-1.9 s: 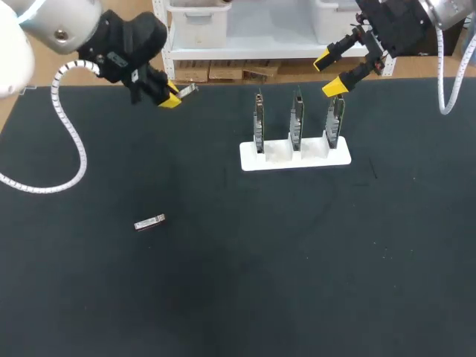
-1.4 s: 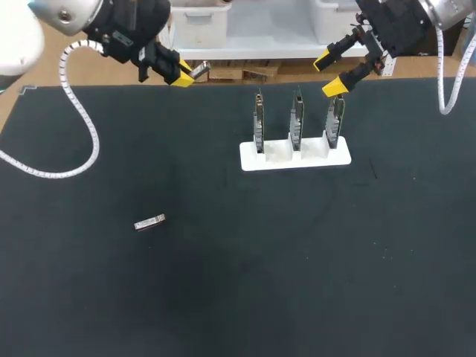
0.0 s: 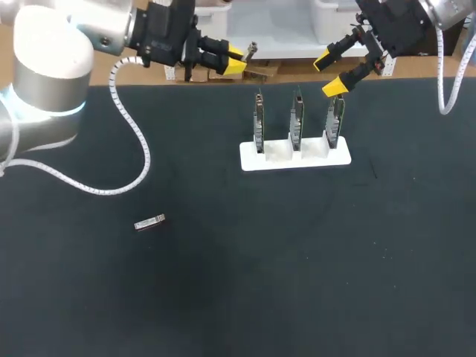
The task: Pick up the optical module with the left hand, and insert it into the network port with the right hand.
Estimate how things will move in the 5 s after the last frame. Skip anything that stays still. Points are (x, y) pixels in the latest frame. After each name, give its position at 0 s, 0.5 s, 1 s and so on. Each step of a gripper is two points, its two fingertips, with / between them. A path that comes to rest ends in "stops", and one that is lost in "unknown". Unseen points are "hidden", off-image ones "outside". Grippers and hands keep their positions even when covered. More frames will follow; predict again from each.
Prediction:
silver optical module: (249, 54) (256, 54) (263, 53) (272, 50) (288, 48) (296, 54) (301, 56) (306, 58) stops
robot's left gripper: (243, 61)/(243, 65) (251, 63)/(251, 68) (259, 61)/(259, 66) (265, 54)/(265, 58) (283, 57)/(283, 62) (297, 65)/(297, 69) (304, 68)/(304, 72) (304, 68)/(304, 73) (304, 70)/(305, 74) stops

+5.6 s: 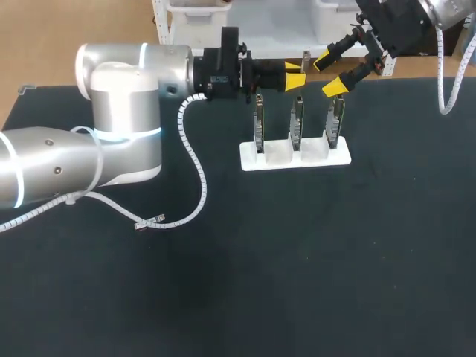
robot's right gripper: (325, 91)/(317, 68) (325, 91)/(317, 68) (325, 91)/(317, 68) (325, 91)/(317, 68) (323, 85)/(315, 60) (315, 74)/(305, 47) (312, 71)/(299, 45) (312, 72)/(300, 47) (312, 75)/(300, 48) (307, 66)/(302, 53) (306, 61)/(305, 56)

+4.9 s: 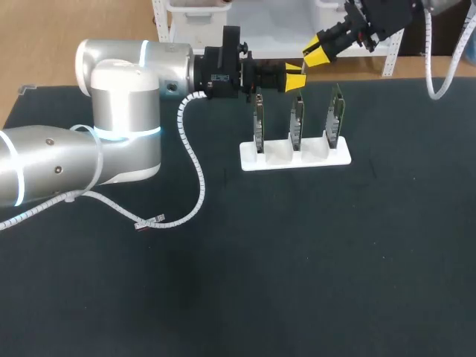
silver optical module: (305, 63) (306, 67) (308, 71) (308, 72) (308, 72) (309, 73) (309, 73) (310, 73) (311, 74) (307, 77) (304, 80)
robot's left gripper: (303, 75)/(304, 79) (302, 66)/(305, 87) (301, 60)/(305, 87) (283, 59)/(287, 87) (284, 70)/(288, 94) (284, 70)/(289, 92) (283, 72)/(289, 96) (281, 77)/(288, 101) (284, 80)/(291, 103) stops
robot's right gripper: (306, 60)/(305, 56) (307, 60)/(306, 56) (309, 60)/(308, 56) (310, 63)/(308, 58) (310, 63)/(308, 59) (310, 63)/(309, 59) (310, 63)/(309, 59) (311, 63)/(310, 58) (313, 63)/(312, 59) (315, 66)/(314, 61) (308, 70)/(306, 66)

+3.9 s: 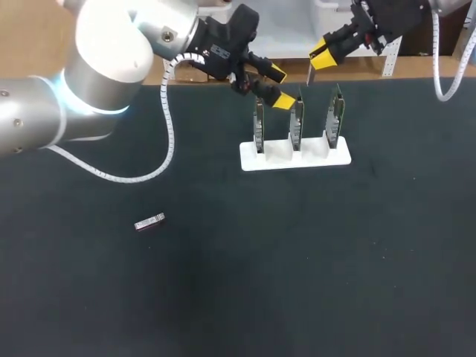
silver optical module: (312, 73) (308, 76) (305, 80) (301, 83) (299, 85) (298, 86) (299, 86) (299, 86) (300, 83) (302, 80) (302, 80)
robot's right gripper: (313, 63)/(311, 59) (315, 64)/(313, 60) (310, 69)/(308, 65) (302, 73)/(301, 69) (299, 76)/(297, 72) (299, 77)/(298, 73) (300, 76)/(298, 72) (301, 77)/(299, 73) (300, 74)/(298, 70) (303, 70)/(301, 66) (302, 70)/(300, 66)

